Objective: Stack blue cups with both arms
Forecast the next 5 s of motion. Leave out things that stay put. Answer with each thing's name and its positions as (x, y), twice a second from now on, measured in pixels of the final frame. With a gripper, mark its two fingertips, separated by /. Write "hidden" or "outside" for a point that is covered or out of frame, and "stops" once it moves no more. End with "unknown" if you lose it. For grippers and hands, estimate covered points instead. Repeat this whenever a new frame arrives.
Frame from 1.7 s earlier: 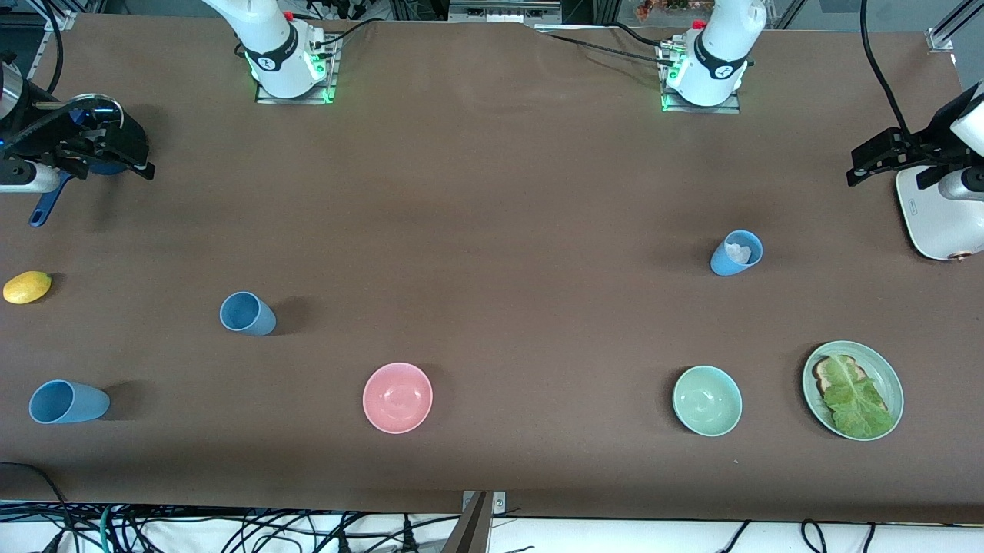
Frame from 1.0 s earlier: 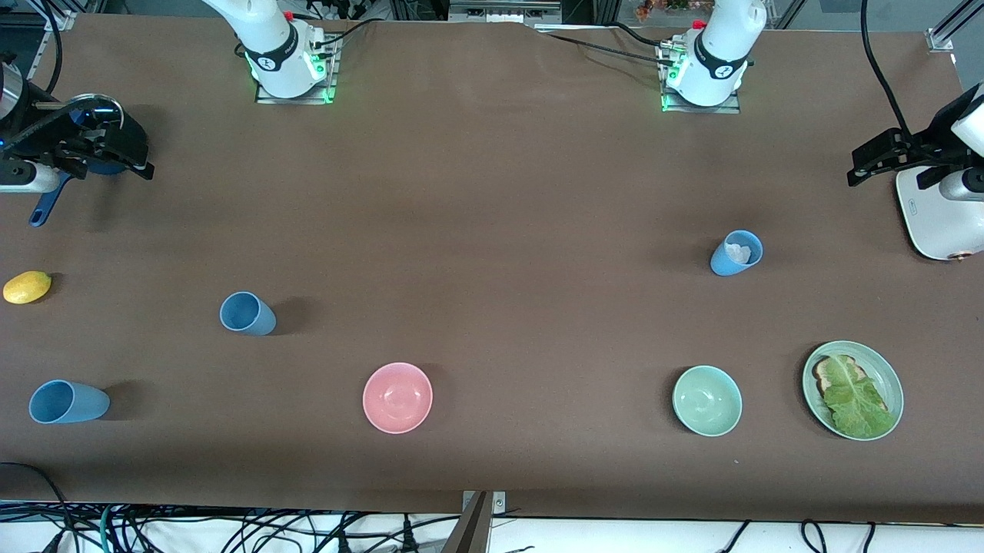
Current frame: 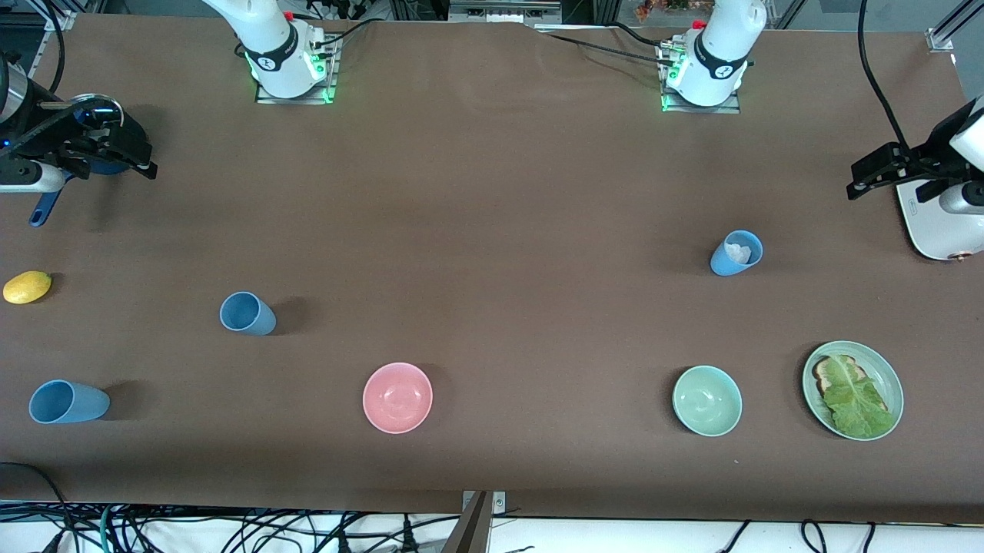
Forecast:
robot's left gripper: (850, 194)/(914, 196) (844, 230)/(905, 232) (829, 264)/(888, 266) (814, 297)/(869, 298) (780, 318)/(828, 318) (762, 312)/(807, 312) (757, 296)/(801, 296) (766, 276)/(811, 278) (753, 265)/(795, 267) (750, 253)/(792, 255) (742, 243)/(783, 245)

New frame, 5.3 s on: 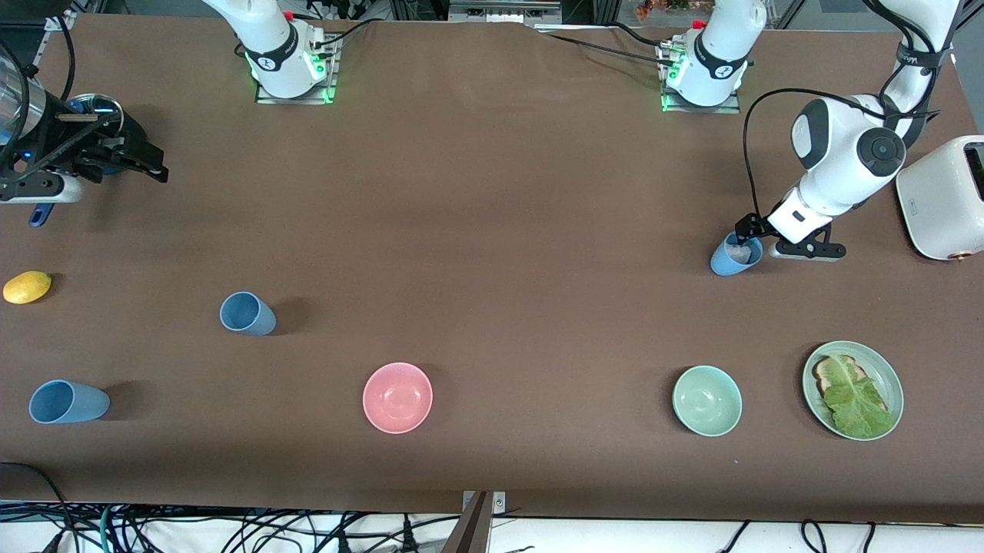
blue cup with white paper inside: (736, 253) (736, 251) (735, 244) (734, 248) (731, 249) (714, 246) (652, 242) (589, 237) (557, 247) (528, 257) (513, 261)
robot's left gripper: (741, 241)/(780, 244) (744, 244)/(770, 246) (751, 246)/(758, 247) (751, 248)/(754, 248) (748, 249)/(750, 249) (737, 248)/(739, 248) (673, 241)/(676, 240) (605, 232)/(607, 231) (560, 236)/(562, 235) (542, 250)/(544, 249) (528, 253)/(530, 252)
robot's right gripper: (103, 177)/(163, 177) (105, 178)/(165, 178) (114, 191)/(172, 191) (136, 242)/(188, 240) (170, 276)/(190, 275) (184, 306)/(198, 304) (198, 320)/(213, 318) (208, 321)/(222, 319) (208, 314)/(222, 312) (213, 313)/(227, 311) (221, 313)/(222, 313)

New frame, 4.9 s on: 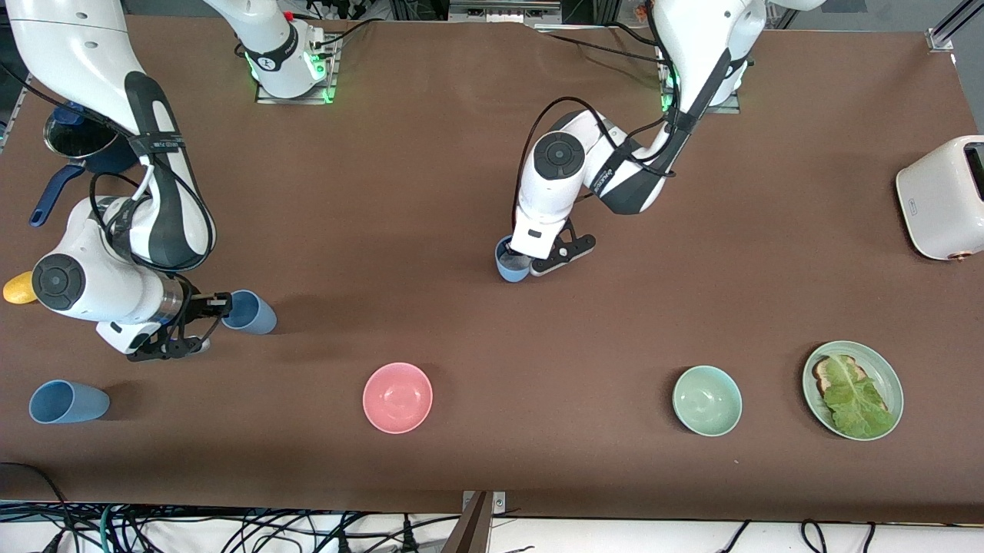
empty blue cup: (249, 312) (245, 319) (256, 318) (324, 294) (375, 277) (429, 263) (470, 256) (495, 258) (520, 259) stops
robot's left gripper: (528, 252)/(530, 251) (526, 257)/(528, 255) (524, 262)/(532, 258) (516, 268)/(533, 258) (522, 267)/(543, 256) (564, 270)/(587, 259) (632, 267)/(659, 258) (706, 276)/(736, 272) (761, 281)/(792, 280) (795, 281)/(834, 282) (812, 265)/(862, 266)
robot's right gripper: (220, 313)/(223, 312) (216, 320)/(218, 320) (227, 320)/(229, 320) (296, 294)/(298, 293) (350, 273)/(352, 273) (403, 250)/(405, 250) (461, 244)/(463, 244) (493, 249)/(494, 249) (495, 246)/(497, 246) stops

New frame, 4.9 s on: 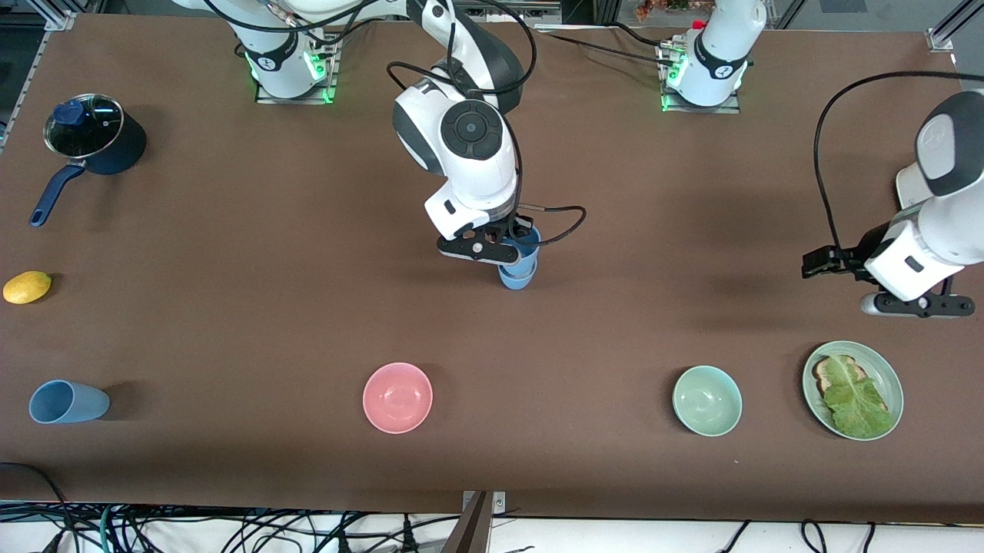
robot's left gripper: (806, 272)/(854, 274) (837, 244)/(891, 246) (839, 241)/(891, 241) (835, 222)/(891, 222) (845, 202)/(903, 202) (829, 195)/(889, 198) (806, 189)/(867, 190) (823, 189)/(883, 188) (830, 189)/(889, 188) (830, 188)/(889, 186) (833, 179)/(893, 178)
robot's right gripper: (496, 239)/(498, 239) (497, 239)/(498, 239) (498, 243)/(499, 244) (485, 244)/(505, 248) (400, 257)/(451, 265) (277, 257)/(334, 263) (158, 216)/(213, 222) (130, 183)/(190, 187) stops

